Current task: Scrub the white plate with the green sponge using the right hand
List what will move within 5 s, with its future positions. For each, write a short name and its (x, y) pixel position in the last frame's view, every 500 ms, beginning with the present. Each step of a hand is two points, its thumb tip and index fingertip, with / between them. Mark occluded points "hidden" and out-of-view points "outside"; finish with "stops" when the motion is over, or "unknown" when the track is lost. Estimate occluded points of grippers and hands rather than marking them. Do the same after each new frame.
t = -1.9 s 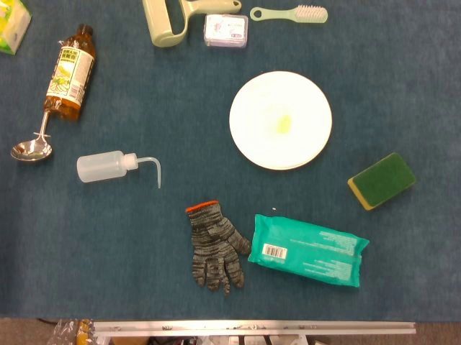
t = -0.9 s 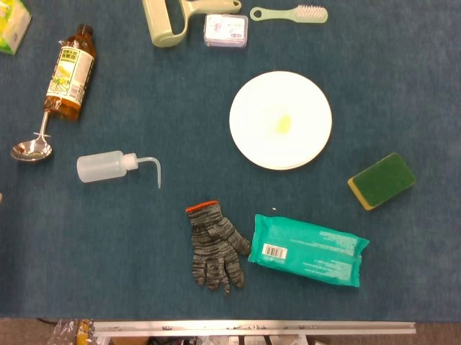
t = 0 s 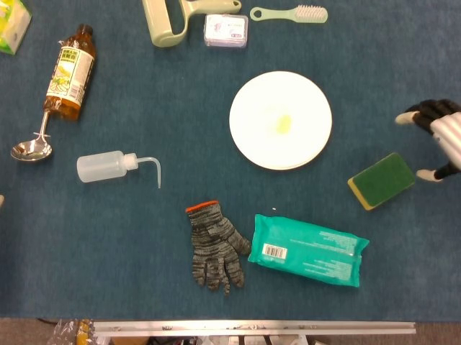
green and yellow sponge: (382, 181) (382, 181) (382, 181) (383, 185) (382, 181) (377, 150) (359, 116) (330, 103) (305, 101) (302, 114) (318, 109)
left robot hand: (2, 198)/(0, 137) (8, 196)/(0, 135) (9, 199)/(0, 137) (10, 201)/(0, 139) (11, 202)/(0, 141) (11, 202)/(0, 140) (9, 203)/(0, 142) (8, 205)/(0, 143) (7, 207)/(0, 145) stops
right robot hand: (418, 173)/(398, 120) (411, 197)/(380, 148) (410, 199)/(380, 153) (407, 200)/(379, 154) (403, 195)/(381, 155) (398, 167)/(381, 129) (377, 132)/(364, 95) (347, 119)/(333, 84) (323, 114)/(308, 79) (321, 125)/(303, 92) (337, 119)/(321, 86)

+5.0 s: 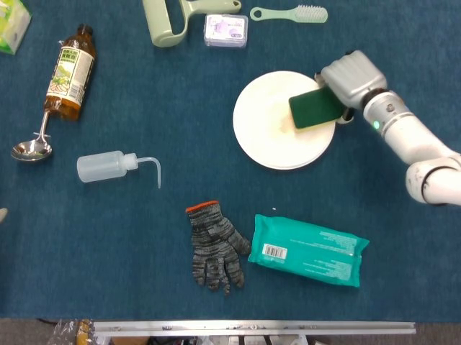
green and yellow sponge: (318, 109) (319, 99) (314, 102) (308, 103) (314, 105) (317, 101) (315, 104) (335, 101) (375, 123) (410, 170) (419, 193)
left robot hand: (5, 210)/(0, 148) (6, 209)/(0, 148) (5, 210)/(0, 149) (6, 211)/(0, 149) (5, 211)/(0, 149) (6, 211)/(0, 149) (6, 213)/(0, 151) (8, 211)/(0, 150) (13, 208)/(0, 146) (19, 205)/(0, 143) (20, 206)/(0, 143)
right robot hand: (337, 119)/(321, 86) (338, 112)/(322, 77) (333, 114)/(316, 80) (328, 114)/(311, 80) (333, 116)/(316, 82) (336, 114)/(319, 79) (335, 116)/(317, 82) (354, 114)/(337, 79) (396, 140)/(381, 101) (432, 188)/(416, 147) (446, 211)/(422, 150)

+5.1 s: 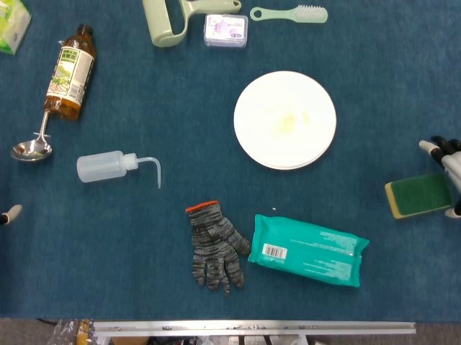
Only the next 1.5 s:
left robot hand: (19, 206)/(0, 143) (20, 184)/(0, 121) (34, 170)/(7, 103) (27, 173)/(0, 112)

